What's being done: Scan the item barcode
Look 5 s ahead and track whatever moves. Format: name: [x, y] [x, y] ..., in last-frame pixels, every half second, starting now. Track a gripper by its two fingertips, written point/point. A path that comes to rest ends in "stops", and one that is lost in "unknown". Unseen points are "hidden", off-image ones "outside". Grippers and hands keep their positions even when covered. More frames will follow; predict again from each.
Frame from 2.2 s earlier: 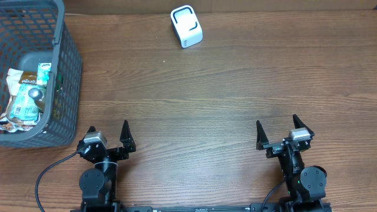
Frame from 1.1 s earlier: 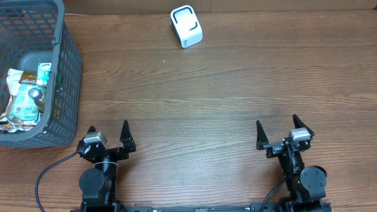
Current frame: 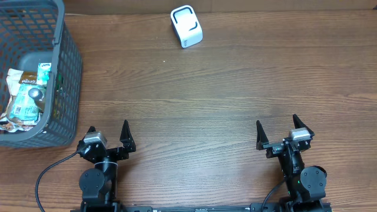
robot's left gripper: [95, 127]/[124, 122] [95, 127]/[124, 122] [94, 127]/[124, 122] [94, 127]/[124, 122] [95, 127]/[124, 122] [94, 127]/[124, 122] [89, 114]/[124, 116] [58, 131]/[107, 144] [52, 130]/[105, 145] [88, 88]/[128, 93] [120, 74]/[123, 73]

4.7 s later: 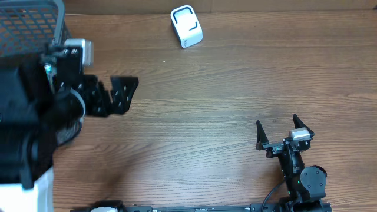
yellow bottle with silver cap: hidden hidden hidden [42, 100] [42, 100] [42, 100] [42, 100] [36, 94] [7, 63] [43, 41] [109, 50]
robot's left gripper: [99, 79]/[134, 79] [103, 73]/[115, 71] [43, 53]/[74, 46] outside/[17, 63] [13, 97]/[38, 83] [32, 104]/[53, 92] [37, 100]/[49, 94] [34, 95]/[42, 90] outside [12, 42]/[23, 35] [95, 46]/[106, 43]

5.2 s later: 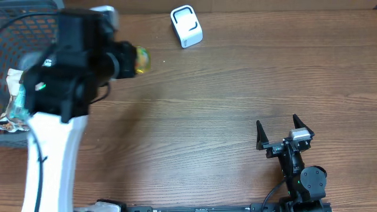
yellow bottle with silver cap: [138, 60] [188, 74] [196, 81] [208, 91] [214, 102] stops
robot's left gripper: [126, 56]/[137, 55] [178, 65]/[188, 65] [187, 71]/[197, 71] [202, 84]/[211, 83] [208, 96]/[217, 95] [203, 98]/[227, 95] [205, 75]/[236, 72] [164, 73]/[193, 66] [153, 69]/[153, 69] [85, 33]/[86, 33] [6, 58]/[32, 28]

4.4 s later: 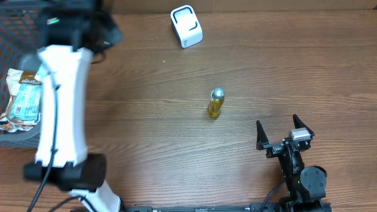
small teal tissue pack: [44, 71] [44, 71] [44, 71] [44, 72] [44, 73] [44, 73] [45, 74] [45, 74] [46, 76] stops
robot's left gripper: [103, 40]/[103, 40] [16, 52]/[38, 28] outside/[23, 42] [21, 75]/[51, 61] [37, 80]/[64, 68] [37, 81]/[65, 69] [40, 80]/[63, 69] [44, 76]/[58, 70] [46, 80]/[59, 74] [40, 87]/[65, 74] [47, 95]/[71, 83]

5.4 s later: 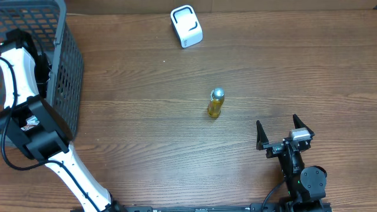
small jar with green lid: [54, 82] [39, 64] [80, 48] [120, 32] [134, 54] [149, 76] [164, 98] [165, 103] stops
robot's left gripper: [53, 95]/[71, 86] [30, 67]/[45, 58] [19, 42]/[36, 30] [104, 38]/[123, 37] [152, 63]/[168, 70] [156, 87]/[171, 91] [156, 100]/[169, 95] [156, 109]/[173, 100] [150, 108]/[177, 102] [150, 87]/[177, 93] [155, 89]/[169, 92]

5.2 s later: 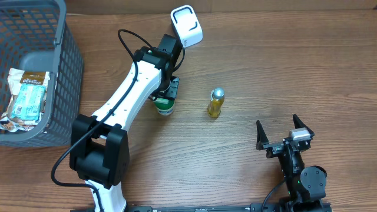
small teal tissue pack: [163, 96] [164, 100] [164, 101] [164, 101] [164, 102] [166, 100] [167, 99] [166, 100] [166, 100] [166, 102] [164, 104]
robot's left gripper: [154, 92]/[169, 95] [157, 98]/[170, 101] [152, 93]/[178, 102] [154, 92]/[177, 105] [158, 96]/[171, 104] [155, 102]/[176, 99] [156, 96]/[177, 102] [157, 100]/[172, 107] [155, 97]/[174, 105] [158, 95]/[172, 99] [157, 101]/[169, 105]

